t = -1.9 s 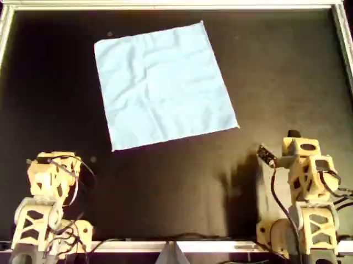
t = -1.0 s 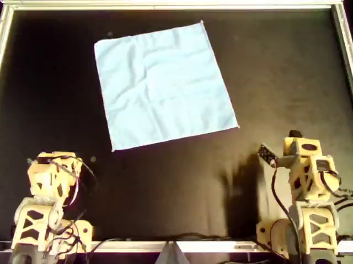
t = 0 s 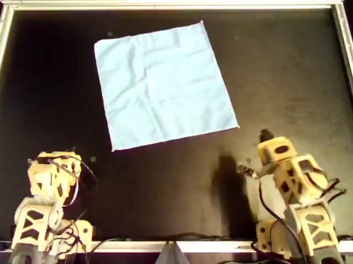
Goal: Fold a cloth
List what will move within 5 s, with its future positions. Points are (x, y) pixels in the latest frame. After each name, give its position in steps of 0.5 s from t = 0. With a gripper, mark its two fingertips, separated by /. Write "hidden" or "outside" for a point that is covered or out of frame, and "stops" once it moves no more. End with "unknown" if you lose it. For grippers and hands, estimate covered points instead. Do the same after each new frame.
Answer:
light blue cloth: (162, 86) (162, 86) (162, 86) (162, 86) (162, 86) (162, 86) (162, 86) (164, 89) (167, 93) (168, 97) (168, 93)
left gripper: (70, 150)/(74, 148) (94, 157)/(99, 156) (104, 145)/(112, 151) (110, 141)/(118, 148) (111, 141)/(118, 148) (113, 143)/(117, 146) (114, 143)/(117, 146) (115, 144)/(117, 146) (114, 143)/(117, 145) (112, 138)/(115, 140) (113, 120)/(116, 121)
right gripper: (261, 133)/(265, 129) (249, 151)/(250, 146) (241, 144)/(245, 136) (235, 132)/(240, 124) (229, 128)/(232, 120) (226, 124)/(228, 119) (227, 123)/(228, 120) (229, 129)/(230, 126) (230, 136)/(231, 133) (227, 139)/(229, 136) (222, 121)/(224, 119)

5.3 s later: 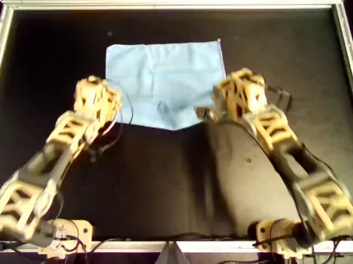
light blue cloth: (167, 85) (167, 76) (167, 73) stops
left gripper: (116, 97)/(119, 99) (116, 73)/(119, 74) (116, 59)/(119, 61) (110, 53)/(113, 54) (107, 50)/(112, 52) (106, 50)/(112, 51) (104, 47)/(112, 49) (101, 43)/(111, 43) (98, 38)/(109, 38) (76, 41)/(88, 42) (32, 88)/(45, 89)
right gripper: (216, 92)/(217, 90) (215, 61)/(217, 58) (217, 56)/(220, 54) (218, 55)/(221, 52) (218, 54)/(222, 49) (219, 52)/(224, 45) (220, 49)/(226, 39) (223, 42)/(229, 29) (226, 35)/(233, 20) (245, 34)/(251, 18) outside

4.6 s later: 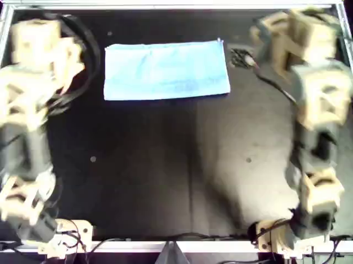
left gripper: (68, 43)/(81, 44) (23, 99)/(36, 100) (45, 117)/(57, 113) (62, 130)/(74, 126) (70, 142)/(81, 137) (79, 133)/(90, 131) (87, 123)/(99, 125) (97, 108)/(108, 112) (105, 95)/(115, 101) (110, 93)/(117, 98) (111, 95)/(116, 98)
right gripper: (251, 34)/(256, 19) outside (292, 94)/(296, 80) (270, 130)/(274, 120) (265, 137)/(269, 129) (256, 130)/(259, 120) (247, 122)/(249, 111) (234, 106)/(236, 94) (224, 93)/(226, 81) (221, 91)/(223, 79) (222, 94)/(224, 85)

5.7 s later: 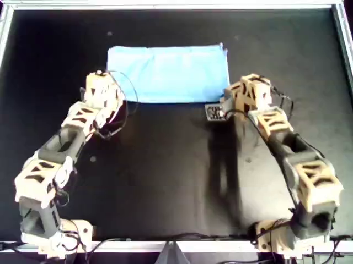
light blue cloth: (168, 74) (169, 90) (170, 105) (170, 113) (173, 116) stops
left gripper: (113, 97)/(116, 98) (110, 114)/(113, 115) (107, 130)/(110, 132) (103, 137)/(109, 141) (98, 137)/(107, 142) (87, 138)/(96, 136) (84, 137)/(94, 134) stops
right gripper: (223, 98)/(224, 95) (227, 113)/(228, 109) (230, 128)/(232, 124) (233, 139)/(235, 132) (238, 143)/(240, 133) (246, 143)/(249, 134) (251, 137)/(255, 130) (243, 153)/(246, 144) (236, 146)/(238, 137) (233, 138)/(235, 130) (230, 134)/(232, 131)

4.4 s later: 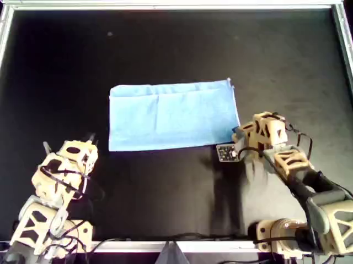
light blue cloth: (174, 116) (174, 116) (170, 115) (159, 114) (142, 115) stops
left gripper: (84, 137)/(94, 134) (84, 137)/(94, 134) (84, 137)/(94, 134) (80, 137)/(89, 133) (71, 135)/(80, 131) stops
right gripper: (233, 139)/(234, 129) (233, 137)/(235, 134) (219, 124)/(221, 121) (185, 115)/(187, 112) (129, 121)/(130, 119) (116, 130)/(118, 127) (136, 144)/(136, 138) (189, 134)/(191, 125) (254, 130)/(258, 123) (282, 129)/(286, 124) (284, 128)/(288, 123)

